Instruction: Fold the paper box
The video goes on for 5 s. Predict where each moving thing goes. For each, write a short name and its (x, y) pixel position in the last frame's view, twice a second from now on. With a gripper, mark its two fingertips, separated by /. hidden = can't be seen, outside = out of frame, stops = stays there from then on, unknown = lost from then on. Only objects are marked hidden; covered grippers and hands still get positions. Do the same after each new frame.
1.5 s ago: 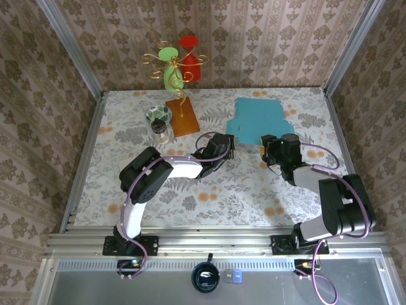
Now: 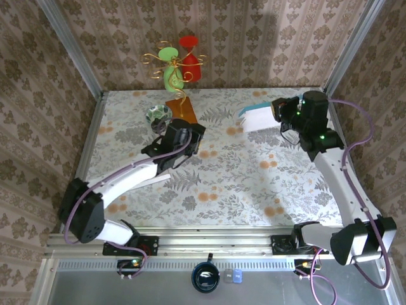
blue and white paper box: (268, 116) (265, 131) (262, 147) (259, 158) (259, 167) (259, 167) (256, 162) (255, 158) stops
robot's left gripper: (200, 140)/(204, 130) (185, 143)/(193, 137) (183, 150)/(190, 146) (187, 154)/(194, 152) (197, 155)/(203, 156) (202, 152)/(208, 154) (208, 151)/(212, 154) (215, 155)/(218, 159) (219, 157)/(223, 160) (223, 156)/(225, 159) (221, 153)/(225, 157)
robot's right gripper: (273, 103)/(273, 103) (280, 121)/(280, 121) (262, 118)/(262, 118) (255, 131)/(255, 132) (249, 138)/(249, 138) (249, 131)/(249, 132) (246, 134)/(247, 135) stops

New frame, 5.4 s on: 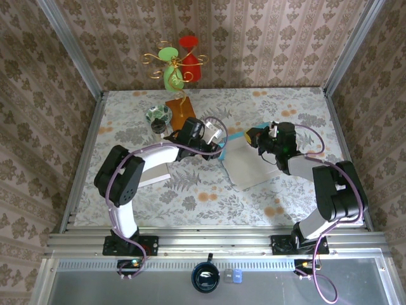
robot's right gripper: (244, 132)/(244, 133) (244, 131)/(244, 132) (244, 131)/(244, 131) (244, 132)/(244, 132) (244, 135)/(244, 135) (243, 134)/(243, 134) (244, 134)/(244, 134) (245, 133)/(245, 134) (245, 134)/(244, 134) (243, 130)/(241, 136) (268, 114)/(267, 127)

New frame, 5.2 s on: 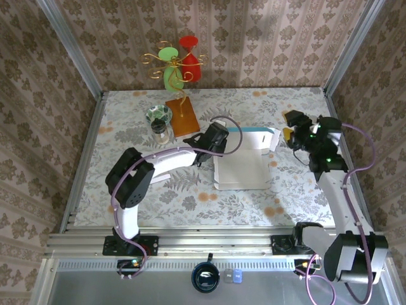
blue and white paper box: (244, 158) (244, 150) (245, 134) (245, 123) stops
robot's left gripper: (217, 141)/(217, 141) (214, 138)/(214, 138) (214, 130)/(215, 130) (216, 126)/(217, 126) (217, 126)/(217, 126) (219, 129)/(220, 128) (220, 127)/(221, 127) (215, 123)/(215, 123) (219, 127)/(219, 127) stops
robot's right gripper: (284, 115)/(283, 128) (285, 121)/(288, 133) (284, 122)/(288, 130) (279, 121)/(281, 131) (280, 111)/(280, 122) (275, 112)/(275, 123) (268, 115)/(269, 125) (278, 103)/(283, 112) (284, 93)/(287, 100) (271, 92)/(274, 97) (270, 90)/(273, 95)

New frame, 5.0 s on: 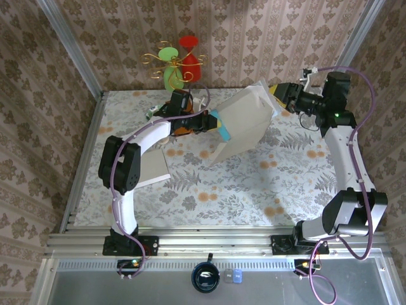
blue and white paper box: (244, 122) (244, 122) (243, 122) (241, 123) (240, 124) (241, 126) (245, 128) (248, 128) (251, 129) stops
robot's right gripper: (270, 90)/(274, 95) (272, 91)/(274, 95) (269, 93)/(271, 97) (261, 97)/(266, 101) (256, 103)/(264, 104) (256, 107)/(266, 106) (266, 112)/(269, 111) (272, 114)/(273, 114) (274, 114)/(275, 114) (276, 112)/(276, 112) (277, 111)/(278, 111)

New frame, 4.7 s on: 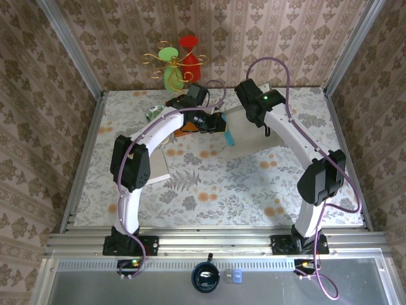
blue and white paper box: (252, 129) (253, 130) (254, 137) (251, 146) (242, 158) (240, 160) (240, 161) stops
robot's left gripper: (226, 131)/(227, 131) (227, 131)/(227, 130) (227, 133)/(227, 133) (225, 137)/(225, 137) (217, 152)/(220, 152) (217, 153)/(221, 153) (219, 154)/(222, 154) (216, 155)/(219, 155) (217, 154)/(218, 154) (217, 154)/(217, 154) (210, 153)/(219, 154)
robot's right gripper: (275, 112)/(279, 111) (277, 111)/(278, 111) (276, 120)/(278, 119) (276, 128)/(276, 128) (267, 148)/(267, 148) (267, 150)/(267, 150) (266, 150)/(267, 150) (265, 151)/(266, 151) (264, 152)/(265, 152) stops

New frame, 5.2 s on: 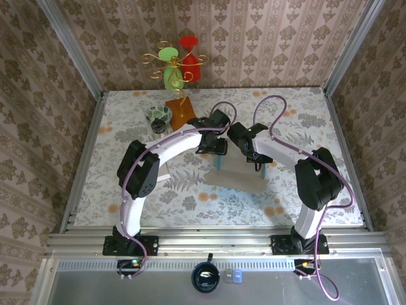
blue and white paper box: (240, 165) (248, 163) (255, 161) (260, 159) (255, 159) (251, 159) (251, 159) (251, 159) (252, 162) (254, 161) (256, 160)
robot's left gripper: (213, 150)/(222, 151) (208, 139)/(218, 138) (199, 152)/(208, 152) (218, 166)/(225, 165) (223, 160)/(230, 159) (225, 155)/(231, 154) (225, 155)/(231, 154) (225, 154)/(231, 153) (223, 153)/(230, 152) (211, 143)/(218, 143) (211, 150)/(218, 150)
robot's right gripper: (267, 157)/(268, 157) (275, 162)/(276, 162) (286, 172)/(286, 173) (273, 183)/(273, 183) (260, 181)/(261, 185) (258, 141)/(264, 151) (228, 143)/(240, 147) (230, 146)/(234, 147) (236, 144)/(237, 144) (257, 134)/(257, 134) (265, 131)/(265, 132)

